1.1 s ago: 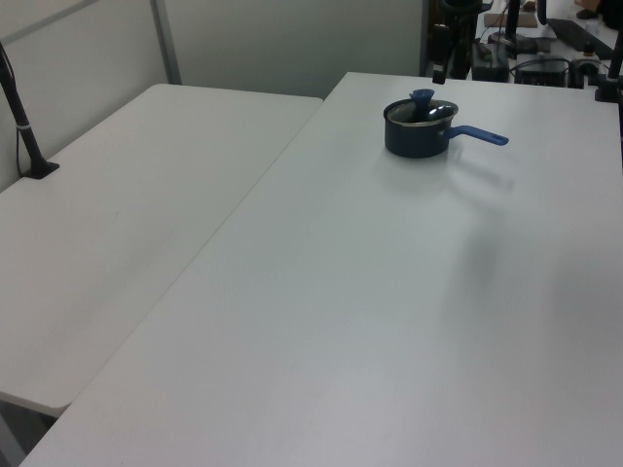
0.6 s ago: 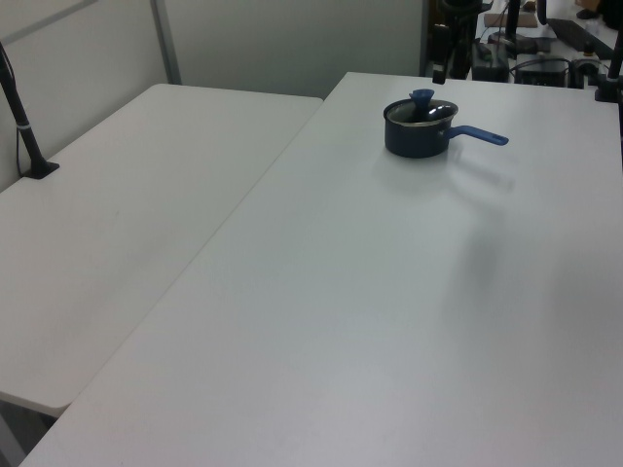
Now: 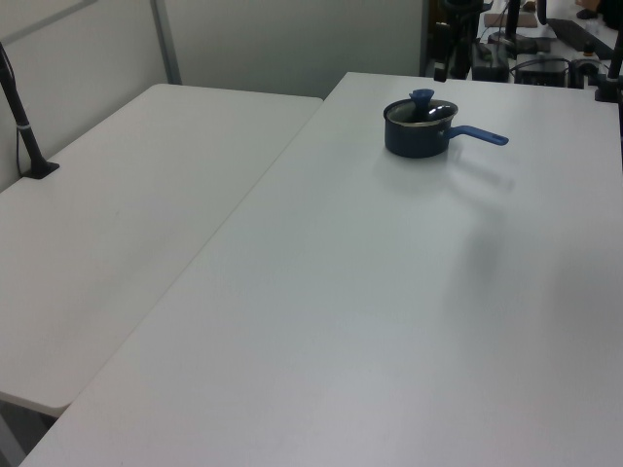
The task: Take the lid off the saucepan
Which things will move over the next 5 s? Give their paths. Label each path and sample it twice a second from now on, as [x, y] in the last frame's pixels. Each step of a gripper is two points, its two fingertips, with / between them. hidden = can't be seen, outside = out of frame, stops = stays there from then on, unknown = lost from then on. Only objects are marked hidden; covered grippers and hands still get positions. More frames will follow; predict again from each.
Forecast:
glass lid with blue knob: [422, 110] [422, 110] [422, 110] [421, 109] [421, 108] [423, 107] [421, 103] [420, 93] [445, 156] [434, 192] [431, 197]
gripper: [460, 66]/[441, 81] [459, 54]/[435, 68] [450, 67]/[423, 78] [444, 85]/[417, 97] [439, 89]/[414, 101] [435, 94]/[414, 103] [433, 94]/[414, 102] [427, 75]/[410, 84] [455, 140]/[443, 153] [442, 180]/[431, 194] [440, 167]/[423, 186]

